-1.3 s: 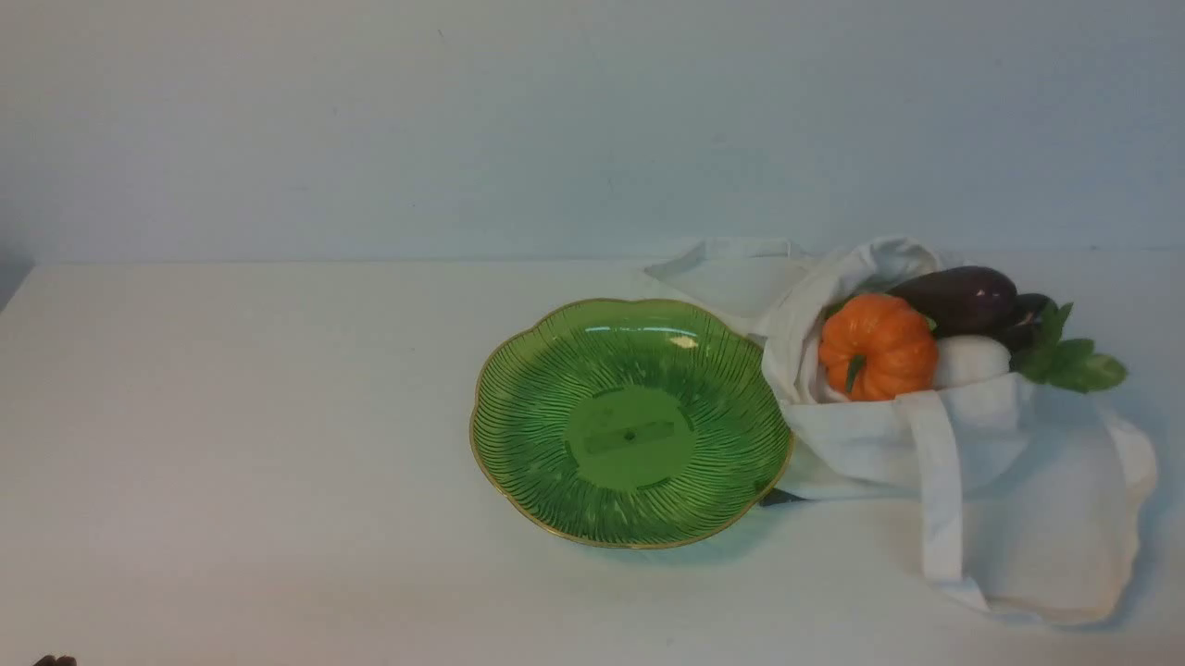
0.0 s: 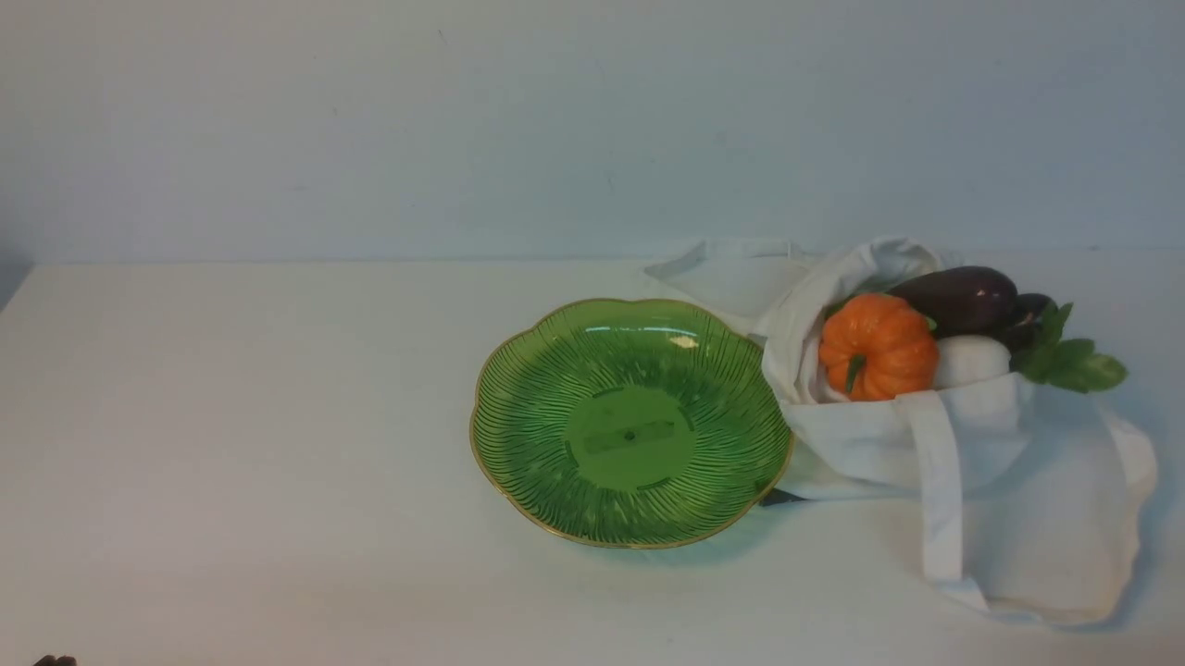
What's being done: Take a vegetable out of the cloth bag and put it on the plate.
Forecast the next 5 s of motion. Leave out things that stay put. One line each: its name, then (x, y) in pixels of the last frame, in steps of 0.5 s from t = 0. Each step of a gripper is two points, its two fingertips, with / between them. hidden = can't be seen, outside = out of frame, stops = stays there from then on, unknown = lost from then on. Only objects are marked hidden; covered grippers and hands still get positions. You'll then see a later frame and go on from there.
small orange pumpkin: (878, 348) (878, 348) (878, 348) (878, 348) (878, 348) (874, 355) (877, 351) (787, 264) (612, 340) (608, 396) (634, 380)
robot's right gripper: outside outside outside (1091, 456)/(1091, 456) (887, 334)/(934, 326) (827, 332)/(901, 312) (841, 335)/(894, 318) (810, 219)/(867, 206) (553, 307)/(608, 300) (567, 360)/(630, 340) (699, 164)/(758, 132)

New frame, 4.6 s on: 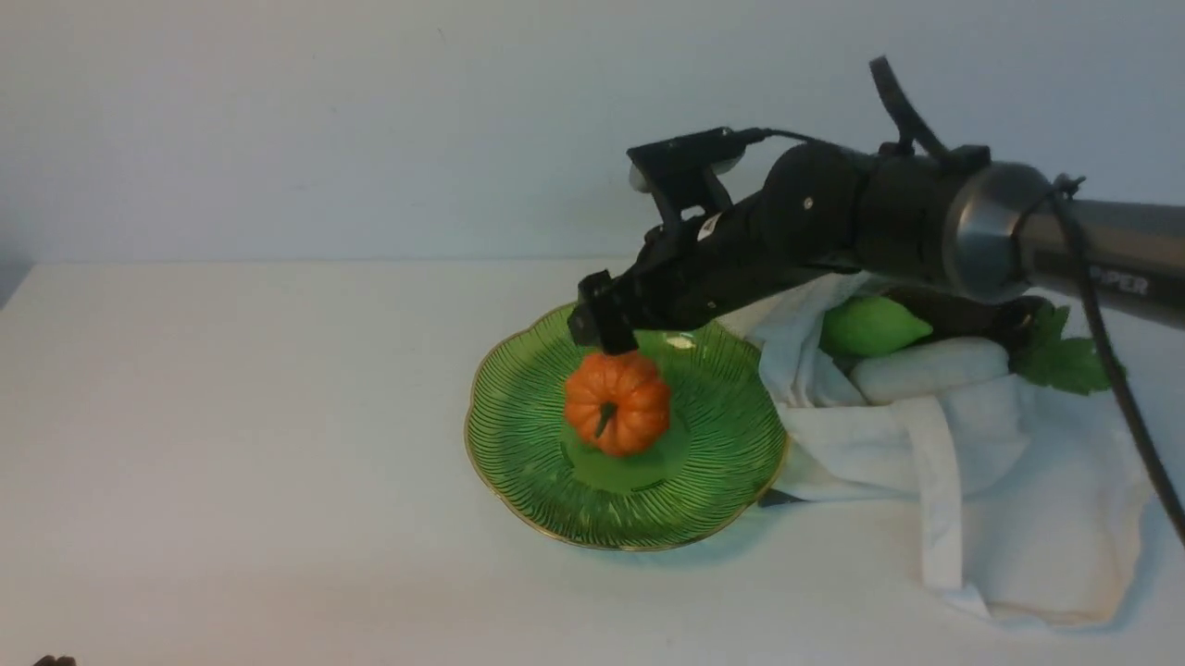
small orange pumpkin: (617, 403) (639, 374) stops
robot's right gripper: (580, 330)/(647, 304) (745, 123)/(795, 96) (1140, 226)/(1140, 226) (1102, 407)/(1102, 407) (1100, 413)/(1100, 413) (1142, 451)/(1142, 451) outside outside stops

